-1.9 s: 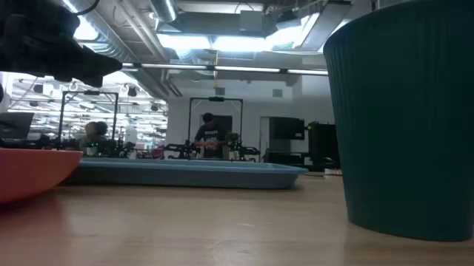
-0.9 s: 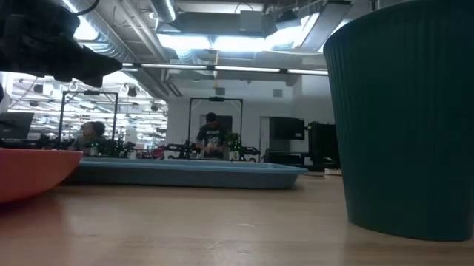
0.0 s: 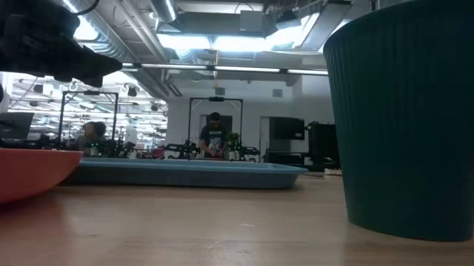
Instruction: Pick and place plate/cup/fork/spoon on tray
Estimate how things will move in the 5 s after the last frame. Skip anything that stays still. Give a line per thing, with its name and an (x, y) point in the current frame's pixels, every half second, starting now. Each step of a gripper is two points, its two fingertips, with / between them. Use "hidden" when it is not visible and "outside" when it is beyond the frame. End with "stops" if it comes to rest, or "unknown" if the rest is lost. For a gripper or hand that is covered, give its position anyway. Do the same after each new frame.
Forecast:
robot's left gripper: (120, 66)/(118, 65) (120, 66)/(118, 65) (120, 66)/(118, 65) (120, 66)/(118, 65) (123, 38)/(121, 35) (117, 4)/(115, 1) outside (183, 12)/(181, 10) (131, 63)/(129, 60) (51, 98)/(48, 94) (39, 105)/(36, 101)
robot's right gripper: (364, 75)/(361, 77) (364, 75)/(361, 76) (364, 71)/(361, 72) (364, 66)/(361, 69) (367, 47)/(363, 52) (375, 16)/(371, 22) outside outside (355, 30)/(350, 36) (348, 55)/(343, 60) (343, 56)/(339, 62)

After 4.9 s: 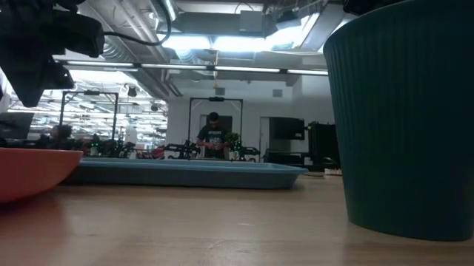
red plate: (28, 174) (28, 174) (28, 174) (28, 173) (28, 173) (29, 160) (39, 65) (180, 89) (164, 140) (160, 145) (157, 151)
robot's left gripper: (37, 105)/(34, 101) (51, 103)/(50, 99) (9, 106)/(5, 102) outside outside outside (13, 116)/(13, 116) (156, 72)/(156, 72) (151, 118)/(151, 118) (147, 137)/(147, 138) (147, 137)/(147, 138)
robot's right gripper: (345, 58)/(341, 64) (341, 60)/(336, 65) (350, 80)/(347, 85) stops

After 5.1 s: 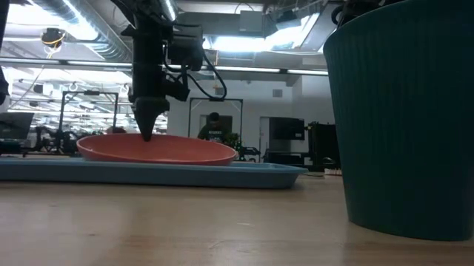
robot's left gripper: (147, 137)/(147, 138) (147, 137)/(148, 138) (157, 136)/(157, 137) (155, 136)/(155, 137) (148, 135)/(145, 140) (149, 135)/(145, 140) (150, 135)/(147, 140) (158, 134)/(160, 139) (166, 106)/(168, 112) (145, 59)/(147, 57) (129, 88)/(130, 86)
robot's right gripper: (349, 82)/(346, 87) (349, 82)/(346, 87) (349, 81)/(346, 87) (349, 82)/(346, 87) (349, 81)/(346, 87) (349, 81)/(345, 87) (338, 73)/(336, 79) stops

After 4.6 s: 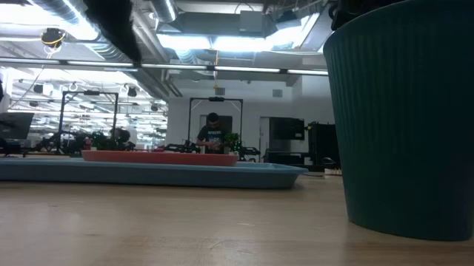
robot's left gripper: (140, 62)/(140, 60) (130, 89)/(130, 85) (127, 87)/(120, 78) (125, 87)/(117, 78) (129, 89)/(124, 79) (128, 84)/(122, 74) (128, 72)/(120, 61) stops
robot's right gripper: (336, 75)/(334, 81) (337, 76)/(334, 81) (336, 75)/(333, 80) (336, 75)/(333, 80) (336, 75)/(333, 80) (339, 78)/(337, 83) (339, 78)/(337, 83) (340, 78)/(337, 83) (302, 87)/(304, 89) (307, 135)/(312, 136) (294, 161)/(298, 162)

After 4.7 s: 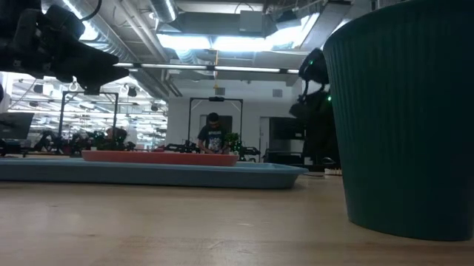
metal fork: (312, 175) (312, 175) (312, 175) (305, 171) (270, 132) (258, 134) (253, 159) (256, 167) stops
robot's right gripper: (300, 149)/(305, 150) (287, 164)/(292, 164) (288, 173)/(293, 173) (289, 169)/(289, 169) (273, 127)/(273, 127) (254, 114)/(254, 114) (250, 153)/(250, 153) (248, 173)/(251, 174) (249, 173)/(254, 174) (248, 172)/(253, 174) (244, 169)/(259, 174)

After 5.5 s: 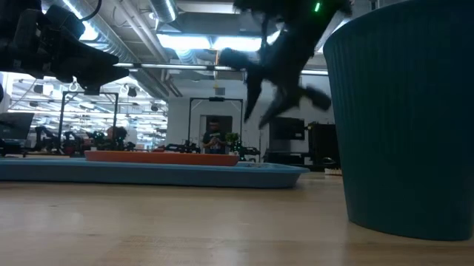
robot's right gripper: (241, 119)/(254, 125) (288, 83)/(301, 90) (398, 94)/(416, 96) outside outside outside outside outside outside outside outside

